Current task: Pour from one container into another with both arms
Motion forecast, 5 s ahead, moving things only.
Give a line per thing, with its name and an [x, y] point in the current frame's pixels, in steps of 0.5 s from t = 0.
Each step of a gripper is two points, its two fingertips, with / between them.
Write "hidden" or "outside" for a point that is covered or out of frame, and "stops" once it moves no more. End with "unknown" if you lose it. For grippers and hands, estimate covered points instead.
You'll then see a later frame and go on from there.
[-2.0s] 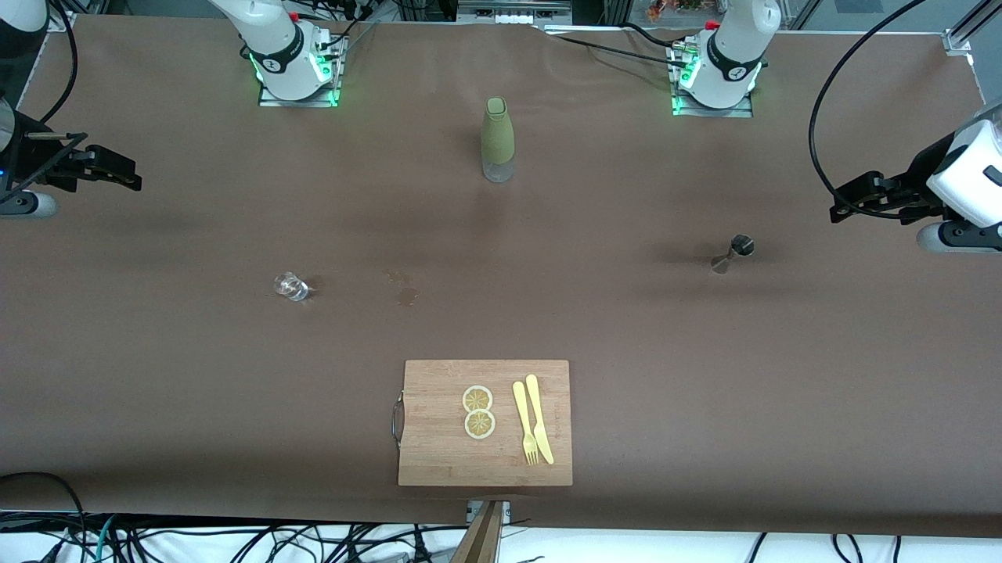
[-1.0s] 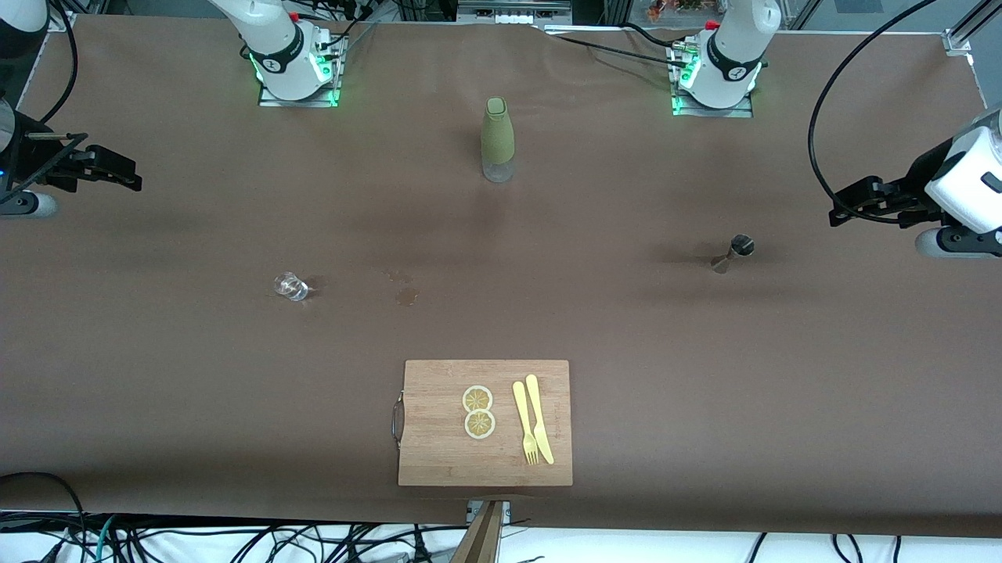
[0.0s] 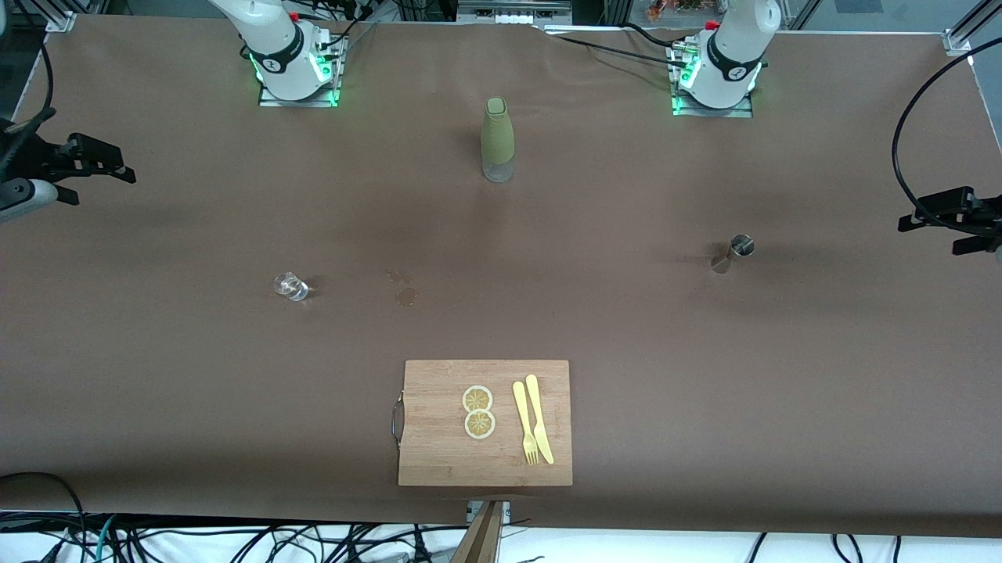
robot's left gripper: [894, 229]/[944, 249] [869, 226]/[887, 267] [824, 225]/[828, 270] [784, 228]/[785, 270] [770, 225]/[772, 265] [759, 228]/[763, 267] [736, 230]/[738, 269] [728, 232]/[730, 271] [723, 235]/[724, 272] stops
robot's right gripper: [79, 199]/[131, 178] [119, 239]/[150, 200] [173, 276]/[183, 232] [227, 302]/[233, 260] [260, 308]/[266, 268] [292, 310]/[297, 271] [302, 309]/[306, 270] [312, 302]/[315, 276] [315, 294]/[316, 283] [315, 297]/[315, 286] [319, 290]/[319, 278]

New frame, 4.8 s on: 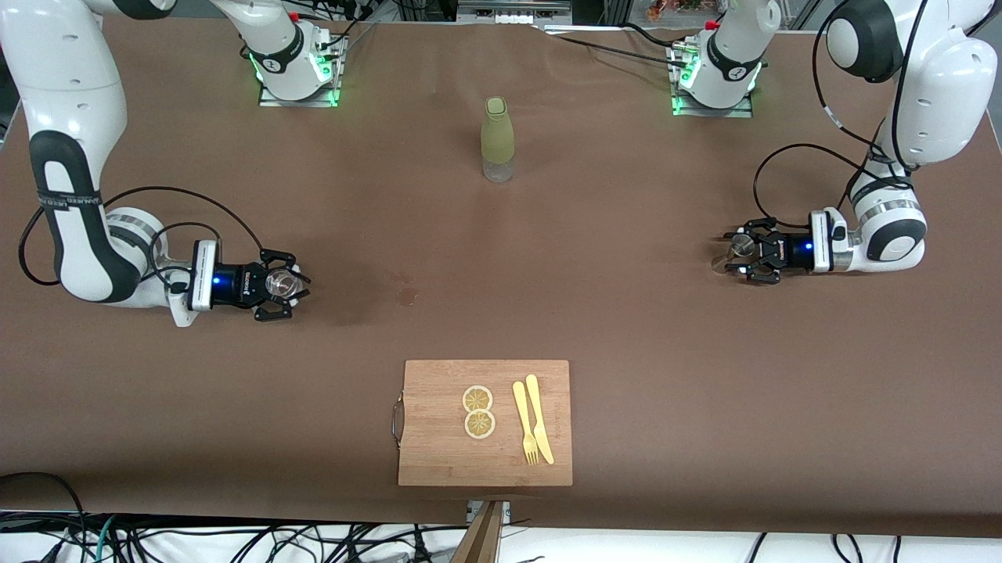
small clear glass cup: [283, 285] [298, 282] [313, 283] [326, 279] [342, 263] [357, 245] [377, 234] [394, 235] [403, 236] [406, 238] [409, 242]
metal jigger: [733, 253] [731, 249] [724, 252] [669, 269] [583, 279] [512, 274] [466, 266] [448, 264] stops
robot's left gripper: [720, 239]/[721, 268] [717, 246]/[718, 260] [718, 250]/[718, 259] [661, 269]/[661, 278] [572, 282]/[572, 292] [504, 280]/[503, 290] [451, 262]/[451, 272] [439, 265]/[439, 274] stops
robot's right gripper: [315, 292]/[316, 280] [332, 290]/[332, 277] [344, 292]/[345, 279] [358, 289]/[359, 275] [375, 276]/[376, 262] [387, 256]/[388, 243] [406, 251]/[408, 237] [420, 252]/[422, 239] [426, 255]/[428, 243] [426, 258]/[429, 247] [428, 266]/[430, 254]

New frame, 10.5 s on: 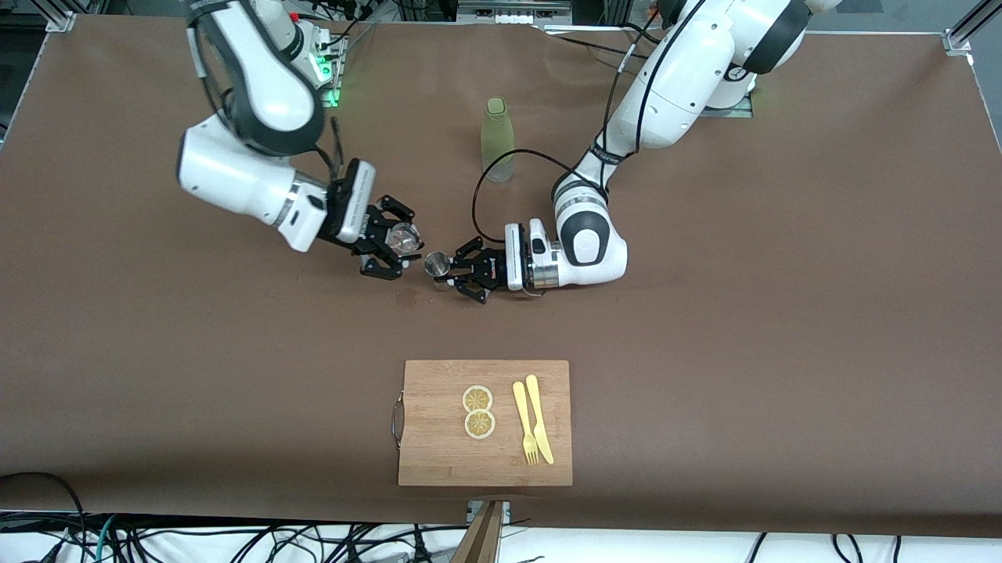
small clear glass cup: [402, 239] [332, 253] [278, 266] [276, 276] stops
metal jigger: [438, 269] [455, 279] [476, 287] [527, 288] [614, 288] [697, 271] [734, 253] [742, 246] stops
robot's left gripper: [431, 271]/[432, 280] [443, 282]/[444, 292] [467, 290]/[467, 299] [511, 290]/[511, 299] [604, 291]/[604, 300] [685, 271]/[685, 280] [725, 254]/[725, 263] [728, 246]/[728, 254] [731, 241]/[731, 264] [762, 233]/[758, 271] [793, 239]/[786, 279]
robot's right gripper: [425, 261]/[427, 249] [355, 271]/[358, 258] [304, 278]/[306, 266] [305, 288]/[308, 277] [310, 290]/[313, 279] [305, 287]/[308, 276] [295, 297]/[304, 262] [263, 297]/[273, 259] [213, 281]/[222, 240] [187, 266]/[199, 224] [160, 250]/[181, 213]

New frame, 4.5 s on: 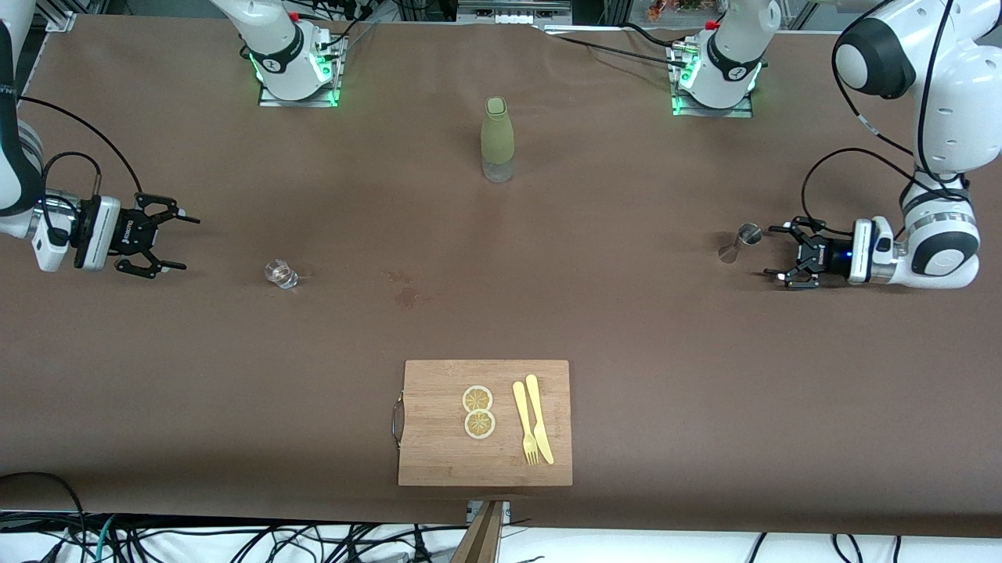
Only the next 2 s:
robot's left gripper: [763, 233]/[759, 271] [795, 240]/[787, 280] [789, 259]/[792, 294] [769, 255]/[790, 283] [812, 240]/[859, 272]
robot's right gripper: [186, 266]/[198, 223] [157, 249]/[178, 212] [118, 225]/[150, 195] [99, 206]/[147, 191] [99, 197]/[156, 196]

